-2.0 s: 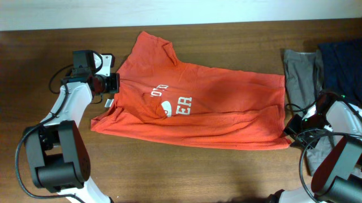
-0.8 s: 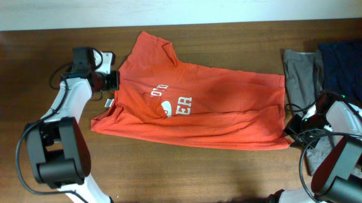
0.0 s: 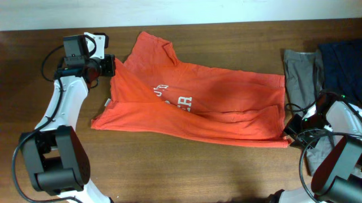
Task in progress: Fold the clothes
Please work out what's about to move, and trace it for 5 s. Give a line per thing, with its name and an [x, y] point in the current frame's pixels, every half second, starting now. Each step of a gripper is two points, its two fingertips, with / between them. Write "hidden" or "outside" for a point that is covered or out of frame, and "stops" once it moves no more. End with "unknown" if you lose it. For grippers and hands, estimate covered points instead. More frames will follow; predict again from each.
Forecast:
robot's left gripper: [112, 60]/[112, 60] [109, 65]/[122, 65] [109, 77]/[125, 75] [112, 30]/[129, 32] [130, 44]/[143, 46] [143, 43]/[148, 44] [136, 52]/[136, 52] [133, 42]/[133, 42] [134, 43]/[134, 43] [134, 42]/[134, 42] [132, 54]/[132, 54]
robot's right gripper: [280, 136]/[290, 145] [280, 136]/[290, 145] [272, 119]/[279, 125] [280, 79]/[297, 88] [256, 85]/[273, 92] [251, 89]/[269, 94] [253, 81]/[273, 85] [270, 65]/[289, 73] [267, 71]/[282, 78] [274, 80]/[274, 80] [285, 72]/[286, 72]

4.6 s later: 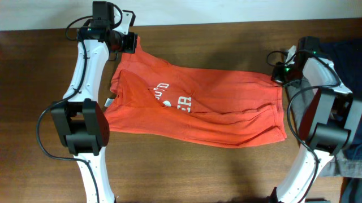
red T-shirt with white print: [189, 103] [190, 108] [191, 113] [191, 116] [188, 117] [188, 117] [187, 117] [185, 117] [188, 115] [189, 116] [181, 116]
robot's left gripper: [134, 43]/[134, 43] [130, 58]/[130, 58] [123, 86]/[123, 86] [120, 94]/[120, 94] [114, 96]/[122, 97] [118, 83]/[128, 84] [118, 84]/[129, 85] [118, 82]/[130, 83] [107, 85]/[119, 85] [101, 84]/[113, 83] [92, 74]/[103, 72]
robot's right gripper: [274, 80]/[274, 80] [287, 77]/[287, 77] [295, 103]/[296, 103] [297, 108]/[300, 109] [296, 110]/[305, 112] [273, 92]/[293, 99] [270, 122]/[288, 135] [261, 133]/[261, 133] [291, 121]/[292, 121] [292, 124]/[292, 124] [249, 109]/[249, 109]

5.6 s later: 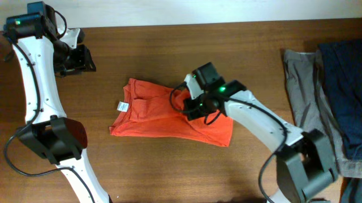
red T-shirt with white print: [173, 115] [173, 115] [173, 115] [171, 115] [160, 112] [150, 109] [143, 106] [149, 108] [150, 109] stops
robot's left gripper: [84, 72]/[96, 69] [84, 72]/[96, 70] [97, 74]/[115, 70] [120, 106]/[134, 101] [143, 109]/[144, 108] [116, 93]/[117, 93] [143, 85]/[144, 86] [146, 93]/[154, 97] [142, 90]/[142, 90] [154, 129]/[154, 129] [132, 95]/[135, 95]
robot's right gripper: [185, 112]/[185, 112] [189, 106]/[199, 105] [212, 101]/[226, 103] [239, 98]/[253, 102] [239, 99]/[253, 103] [239, 101]/[253, 104] stops

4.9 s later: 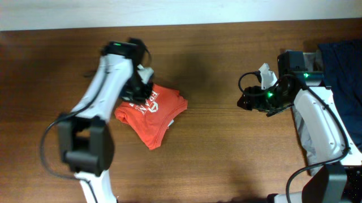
red T-shirt with white print: [151, 112] [151, 111] [151, 111] [152, 111] [147, 112] [107, 106] [85, 100] [80, 99] stops
robot's left gripper: [141, 103]/[144, 103] [128, 123]/[128, 123] [104, 112]/[112, 110] [120, 91]/[135, 89] [139, 102]/[140, 102] [82, 101]/[83, 100] [65, 94]/[67, 94] [26, 82]/[48, 72] [56, 48]/[88, 48] [102, 75]/[139, 89] [110, 70]/[146, 83]
robot's right gripper: [239, 104]/[254, 106] [239, 104]/[254, 107] [239, 105]/[254, 107] [239, 105]/[254, 108] [239, 107]/[254, 110] [239, 107]/[254, 110] [239, 105]/[254, 108] [239, 99]/[255, 101] [259, 75]/[290, 68] [266, 91]/[301, 80] [265, 91]/[300, 80]

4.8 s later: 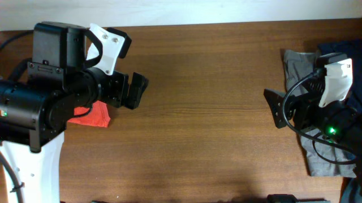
robot's left gripper: [110, 70]/[146, 83] [110, 70]/[146, 83] [110, 70]/[146, 83] [110, 70]/[146, 83] [110, 70]/[146, 83] [110, 70]/[146, 83] [102, 51]/[141, 64] [74, 93]/[112, 97] [91, 120]/[123, 123] [93, 125]/[125, 128] [96, 127]/[127, 130]
robot's right gripper: [266, 91]/[301, 80] [276, 83]/[316, 75] [267, 124]/[303, 118] [252, 137]/[282, 133] [249, 136]/[276, 133] stops

